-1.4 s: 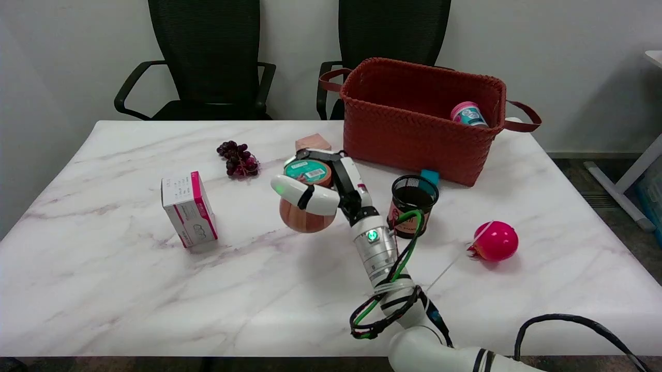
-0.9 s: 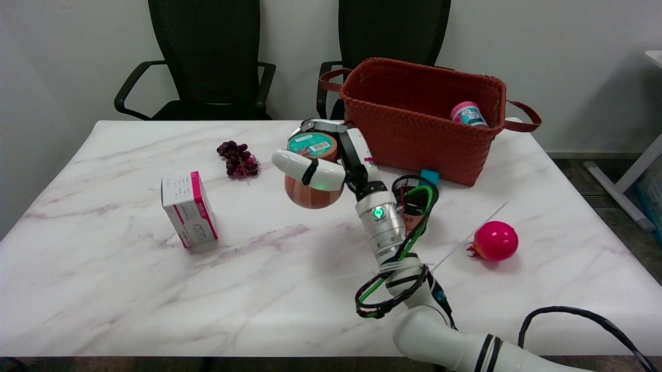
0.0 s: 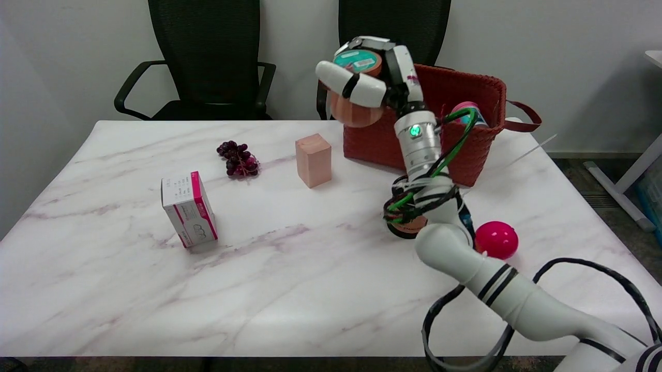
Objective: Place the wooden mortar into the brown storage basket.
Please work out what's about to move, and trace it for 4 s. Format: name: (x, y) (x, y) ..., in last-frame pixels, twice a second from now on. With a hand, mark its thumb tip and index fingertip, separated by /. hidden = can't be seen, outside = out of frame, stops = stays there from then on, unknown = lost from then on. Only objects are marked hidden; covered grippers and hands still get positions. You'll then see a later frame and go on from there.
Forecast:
wooden mortar: (357, 88) (392, 60) (410, 56) (416, 72) hidden hidden hidden hidden hidden
robot hand: (319, 68)/(335, 54) (357, 36)/(374, 28) (373, 35)/(393, 27) (379, 57)/(399, 48) (382, 71)/(404, 57) (385, 81)/(410, 63) (388, 92)/(415, 68) (393, 90)/(431, 53) (399, 86)/(450, 33)

